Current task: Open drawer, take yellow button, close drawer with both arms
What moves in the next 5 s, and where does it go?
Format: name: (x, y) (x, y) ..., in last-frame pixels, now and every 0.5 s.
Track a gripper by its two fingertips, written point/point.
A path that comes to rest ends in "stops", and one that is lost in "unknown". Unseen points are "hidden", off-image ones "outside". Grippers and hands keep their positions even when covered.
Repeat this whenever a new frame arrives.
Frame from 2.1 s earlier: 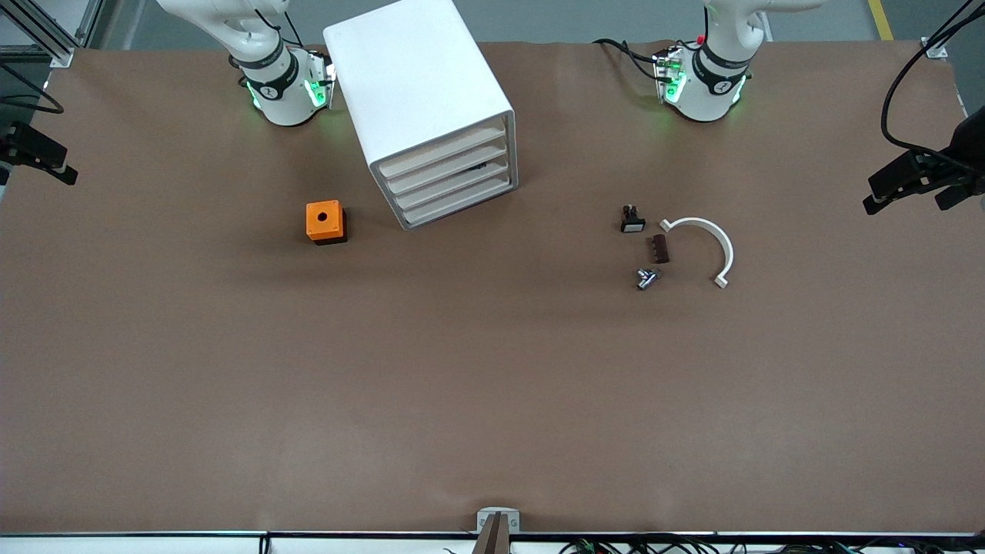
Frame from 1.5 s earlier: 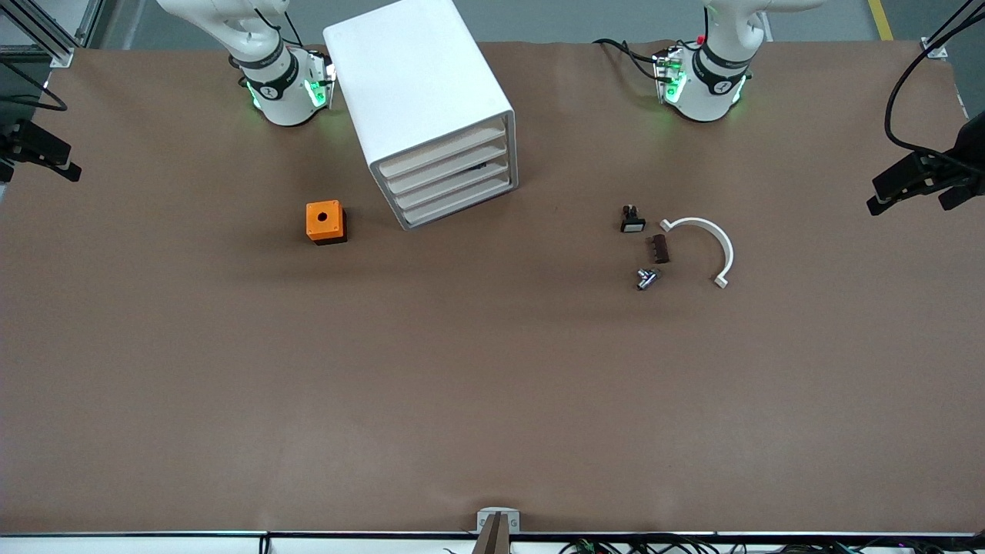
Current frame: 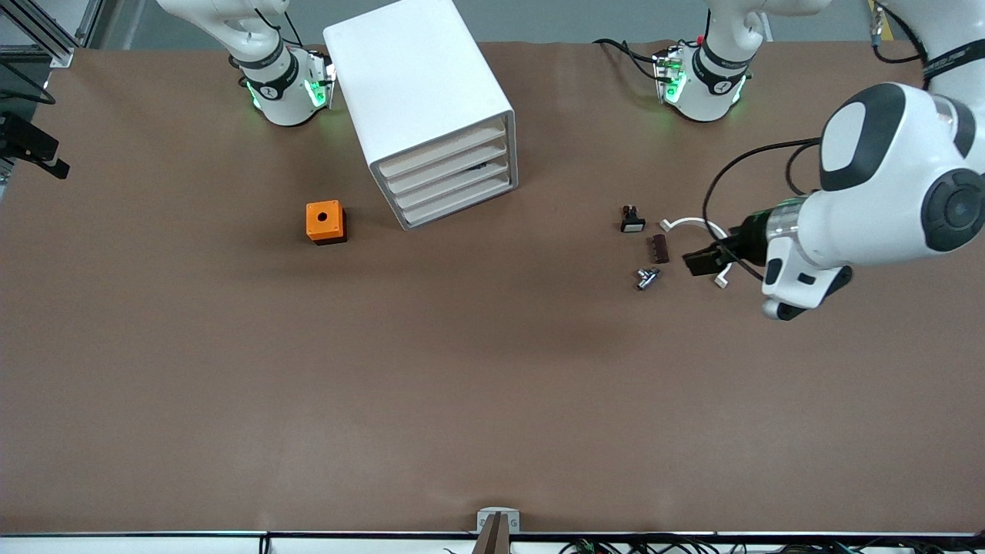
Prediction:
white drawer: (419, 92) (419, 92) (419, 92) (419, 92) (419, 92) (419, 92) (419, 92) (419, 92) (419, 92) (428, 110) (440, 137)
yellow push button: hidden hidden hidden hidden hidden hidden hidden hidden hidden (453, 135) (463, 158)
robot's left gripper: (686, 260)/(729, 235) (599, 257)/(621, 210) (541, 233)/(550, 188) (522, 208)/(526, 171) (510, 178)/(511, 157) (494, 152)/(494, 135) (481, 132)/(481, 117) (478, 125)/(478, 119) (478, 125)/(478, 121) (483, 136)/(483, 132) (499, 162)/(499, 159)
robot's right gripper: outside/(65, 174) outside/(65, 173) (2, 173)/(68, 173) (1, 173)/(67, 173) (1, 173)/(67, 173) (2, 173)/(67, 173) (2, 173)/(67, 173) (2, 173)/(67, 173) outside/(64, 174) (13, 192)/(77, 193) (29, 218)/(89, 219)

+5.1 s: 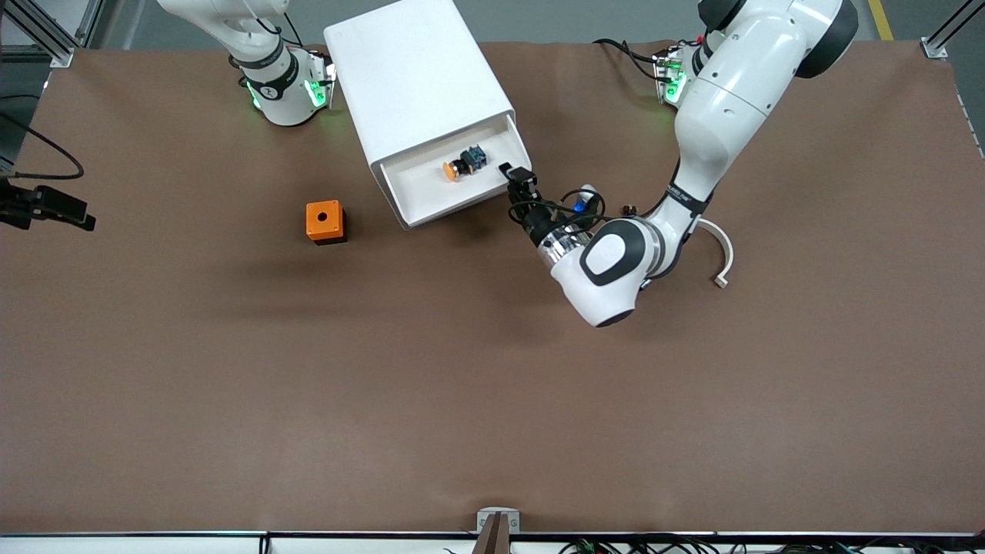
white drawer: (442, 142) (450, 161) stops
yellow push button: (465, 162) (474, 181) (476, 188) stops
robot's left gripper: (502, 168)/(502, 164) (515, 189)/(515, 184) (517, 205)/(521, 188) (522, 239)/(544, 199) (535, 277)/(562, 235) (553, 308)/(580, 269) (570, 322)/(599, 285) (574, 323)/(605, 287) (576, 331)/(609, 298) (577, 329)/(613, 298) (564, 330)/(600, 299)
robot's right gripper: (31, 224)/(90, 226) (40, 235)/(96, 242) (109, 219)/(153, 244) (228, 203)/(268, 237) (314, 184)/(349, 221) (385, 171)/(415, 209) (424, 167)/(451, 204) (450, 170)/(476, 206) (461, 172)/(485, 205) (463, 173)/(485, 204) (469, 180)/(482, 197)

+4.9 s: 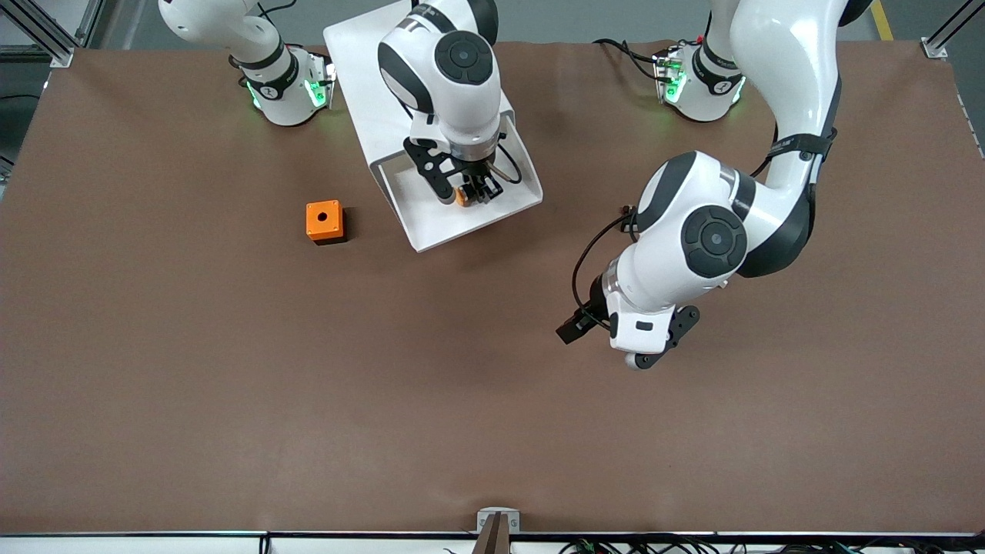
white drawer: (453, 168) (453, 168) (453, 168) (453, 168) (453, 168) (453, 168) (453, 168) (448, 159) (443, 148) (433, 126) (425, 106)
yellow push button: (474, 189) (474, 189) (473, 189) (468, 190) (444, 194) (353, 223) (238, 263) (181, 300) (134, 336) (134, 353) (147, 363)
robot's left gripper: (564, 331)/(601, 299) (553, 323)/(589, 293) (542, 316)/(580, 286) (539, 313)/(577, 285) (533, 307)/(572, 280) (502, 279)/(544, 257) (479, 256)/(522, 236) (466, 241)/(508, 223) (453, 223)/(495, 206) (442, 206)/(483, 189) (429, 187)/(470, 170)
robot's right gripper: (468, 179)/(483, 198) (470, 182)/(481, 197) (469, 183)/(480, 198) (467, 184)/(478, 199) (447, 185)/(459, 201) (365, 204)/(382, 219) (241, 253)/(261, 263) (144, 297)/(164, 300) (125, 332)/(145, 332) (131, 352)/(150, 352) (143, 362)/(161, 362)

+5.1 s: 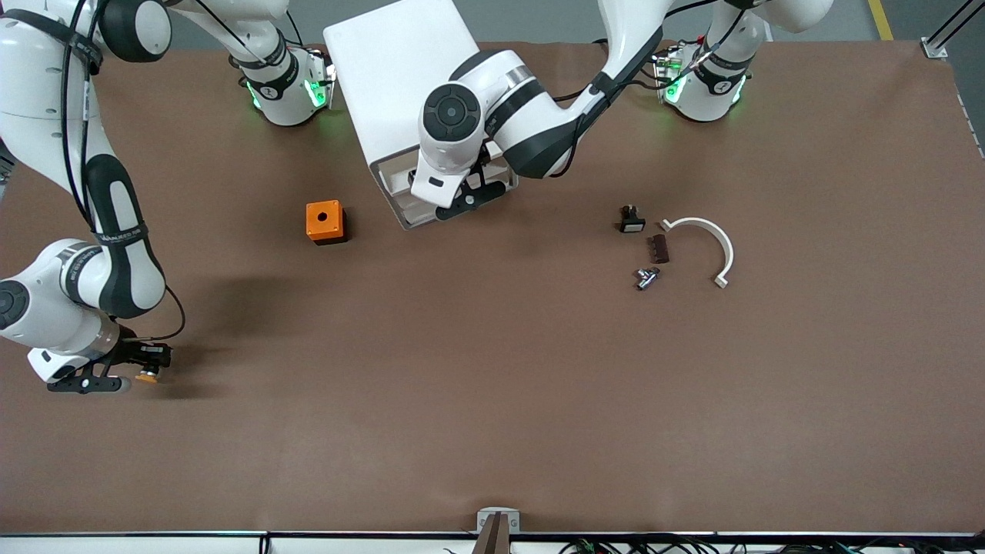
yellow push button: (149, 365) (156, 365) (163, 365) stops
robot's left gripper: (426, 184)/(467, 167) (418, 170)/(457, 153) (418, 180)/(459, 161) (427, 190)/(469, 173) (429, 193)/(470, 176) (423, 185)/(464, 169) (416, 177)/(457, 160) (412, 170)/(452, 152) (412, 170)/(451, 152) (435, 193)/(477, 171) (561, 200)/(609, 175)
robot's right gripper: (145, 362)/(163, 362) (153, 363)/(171, 362) (149, 363)/(176, 362) (142, 356)/(184, 356) (143, 325)/(188, 327) (94, 275)/(144, 277) (55, 247)/(112, 249) (42, 244)/(101, 247) (27, 245)/(88, 249) (8, 223)/(72, 226) outside/(63, 213)

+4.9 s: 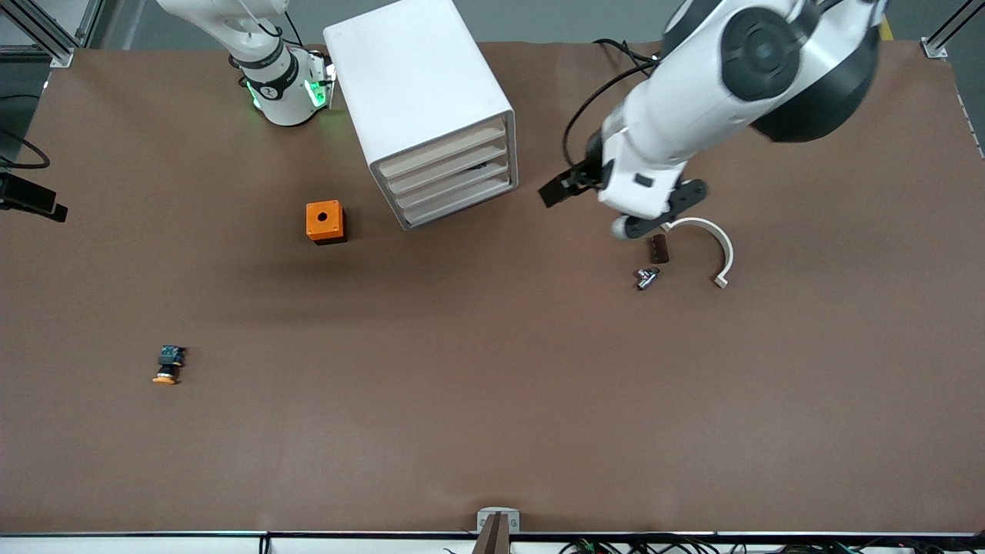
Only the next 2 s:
robot's left gripper: (548, 199)/(595, 174) (684, 215)/(732, 193) (789, 195)/(844, 185) (810, 199)/(869, 195) (813, 204)/(869, 200)
robot's right gripper: outside/(63, 215) outside/(63, 207) (1, 188)/(64, 192) outside/(61, 185) (1, 179)/(65, 184)

